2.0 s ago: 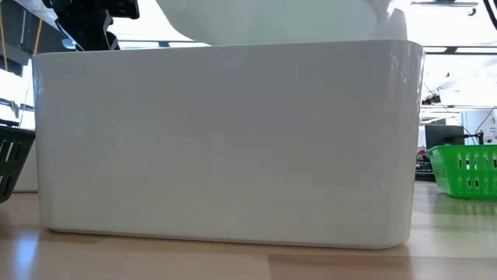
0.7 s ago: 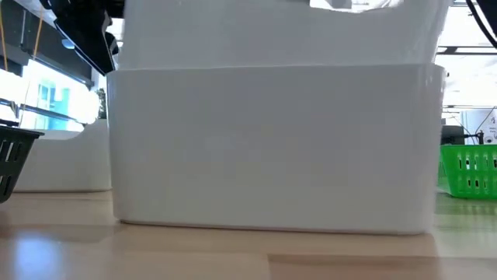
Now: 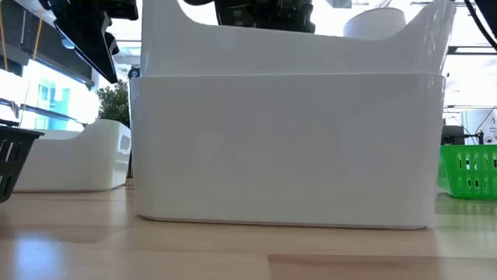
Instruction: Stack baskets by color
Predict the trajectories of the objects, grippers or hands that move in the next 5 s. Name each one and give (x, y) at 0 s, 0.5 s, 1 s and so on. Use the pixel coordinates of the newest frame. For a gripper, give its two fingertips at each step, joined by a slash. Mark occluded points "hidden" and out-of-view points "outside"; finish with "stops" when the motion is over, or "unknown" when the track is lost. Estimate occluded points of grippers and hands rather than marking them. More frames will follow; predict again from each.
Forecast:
white basket with raised handles: (294, 92) (287, 135) stops
white basket with raised handles: (64, 158) (64, 158) (64, 158) (64, 158) (64, 158) (64, 158) (64, 158) (64, 158) (64, 159) (69, 147) (87, 90)
left gripper: (112, 83)/(117, 81) (112, 83)/(117, 81) (112, 83)/(117, 81) (108, 82)/(113, 79) (95, 77)/(101, 75) (47, 81)/(55, 79) (20, 118)/(40, 124) (11, 153)/(31, 153) (23, 166)/(33, 165) (37, 156)/(45, 154) (101, 86)/(108, 84)
right gripper: (268, 96)/(274, 96) (273, 86)/(283, 81) (299, 64)/(305, 62) (327, 66)/(333, 66) (365, 79)/(372, 79) (381, 93)/(388, 93) (376, 90)/(383, 90) (375, 90)/(382, 90) (374, 89)/(381, 89) (370, 87)/(377, 87) (361, 84)/(368, 84)

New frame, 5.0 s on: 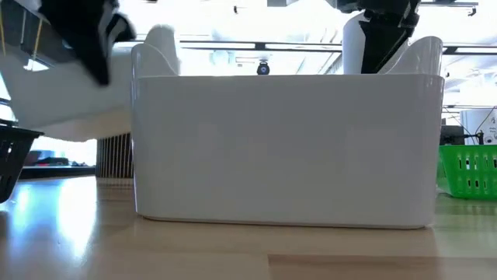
white rectangular bin: (287, 150) (287, 150) (287, 150) (287, 150) (287, 150) (287, 150) (283, 150) (273, 149) (262, 150) (254, 150) (254, 150)
white basket with raised handles: (287, 138) (287, 138) (287, 138) (287, 138) (287, 138) (287, 138) (283, 137) (273, 137) (263, 138) (255, 138) (255, 138)
white basket with raised handles: (87, 90) (146, 17) (180, 5) (196, 0) (207, 1) (223, 5) (239, 12) (252, 35) (254, 77) (255, 111) (256, 114)
left gripper: (101, 86)/(108, 84) outside outside outside outside outside outside outside outside (261, 42)/(270, 39) outside
right gripper: (361, 84)/(368, 84) (354, 89)/(361, 89) (357, 107)/(365, 107) (357, 114)/(365, 114) (356, 115)/(364, 115) (356, 115)/(364, 115) (356, 115)/(364, 115) (356, 115)/(364, 115) (356, 115)/(364, 115) (356, 114)/(363, 114) (351, 110)/(359, 110)

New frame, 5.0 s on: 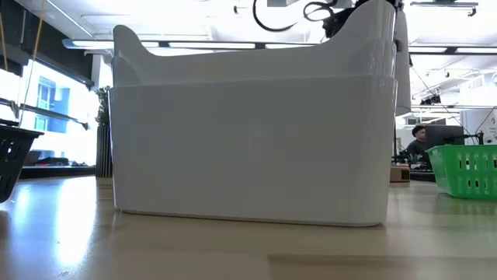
green slotted basket: (472, 171) (472, 171) (472, 171) (472, 171) (472, 171) (472, 171) (473, 171) (474, 170) (457, 161) (395, 116) (320, 61)
left gripper: outside (166, 10)/(171, 9) (127, 47)/(137, 44) (128, 61)/(137, 58) (128, 74)/(138, 72) (131, 85)/(141, 82) (144, 81)/(152, 78) (156, 77)/(164, 74) stops
right gripper: (351, 110)/(359, 110) (335, 97)/(343, 97) (315, 92)/(324, 92) (336, 103)/(348, 103) (358, 114)/(372, 115) (383, 127)/(398, 128) (417, 145)/(429, 145) (451, 163)/(461, 163) (447, 156)/(454, 156) (392, 105)/(398, 105) (330, 64)/(335, 65)

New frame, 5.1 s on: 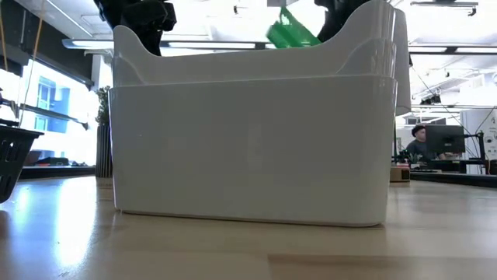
green slotted basket: (304, 50) (281, 25) (258, 45) (252, 68) (249, 77) hidden hidden hidden hidden hidden hidden
left gripper: (158, 79)/(166, 76) (161, 76)/(169, 73) (140, 81)/(149, 78) (126, 87)/(135, 84) (123, 88)/(133, 85) (123, 87)/(132, 84) (123, 87)/(132, 84) (123, 87)/(132, 84) (123, 87)/(132, 84) (122, 87)/(131, 84) (115, 89)/(123, 86)
right gripper: (317, 56)/(322, 58) (286, 13)/(290, 16) (268, 51)/(274, 53) (264, 87)/(270, 89) (258, 102)/(264, 103) (257, 121)/(263, 121) (257, 135)/(264, 135) (256, 140)/(267, 140) (255, 143)/(272, 143) (255, 132)/(272, 132) (261, 123)/(278, 123)

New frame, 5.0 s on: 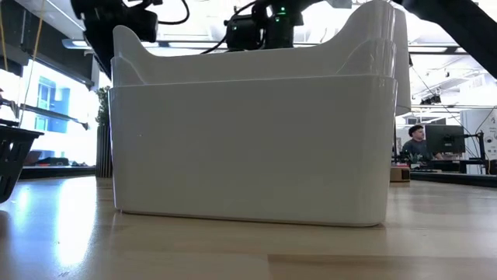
black slotted basket: (6, 162) (6, 162) (6, 162) (6, 162) (6, 162) (8, 162) (17, 153) (35, 119) (102, 110) (161, 102) (187, 98)
left gripper: (115, 89)/(123, 86) (62, 94)/(69, 92) (16, 97)/(19, 96) (0, 105)/(0, 104) (0, 126)/(0, 124) (0, 149)/(0, 147) (0, 143)/(0, 142) (13, 108)/(14, 106) (80, 96)/(84, 94) (139, 87)/(145, 85) (164, 88)/(170, 85)
right gripper: (261, 123)/(278, 123) (274, 100)/(290, 100) (281, 90)/(296, 90) (283, 89)/(298, 89) (284, 89)/(300, 89) (287, 92)/(303, 92) (297, 99)/(313, 99) (307, 100)/(322, 100) (313, 87)/(327, 88) (313, 72)/(325, 74) (289, 52)/(298, 55)

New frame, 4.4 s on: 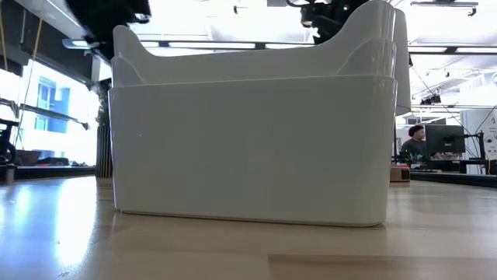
black slotted basket: (155, 103) (182, 99) (208, 96) hidden hidden hidden (224, 96) (225, 98) hidden hidden hidden
left gripper: (134, 87)/(141, 85) (159, 88)/(165, 85) (184, 89)/(190, 85) (198, 101)/(204, 98) (198, 102)/(204, 99) (200, 100)/(207, 96) (203, 92)/(213, 88) (199, 86)/(212, 81) (192, 72)/(201, 68) (182, 61)/(188, 58) (172, 56)/(179, 55)
right gripper: (318, 76)/(331, 78) (294, 56)/(304, 59) (269, 36)/(276, 40) (248, 47)/(255, 51) (225, 70)/(235, 74) (224, 81)/(232, 85) (225, 83)/(231, 86) (231, 89)/(236, 92) (251, 94)/(257, 97) (269, 108)/(276, 110) (279, 126)/(285, 127)

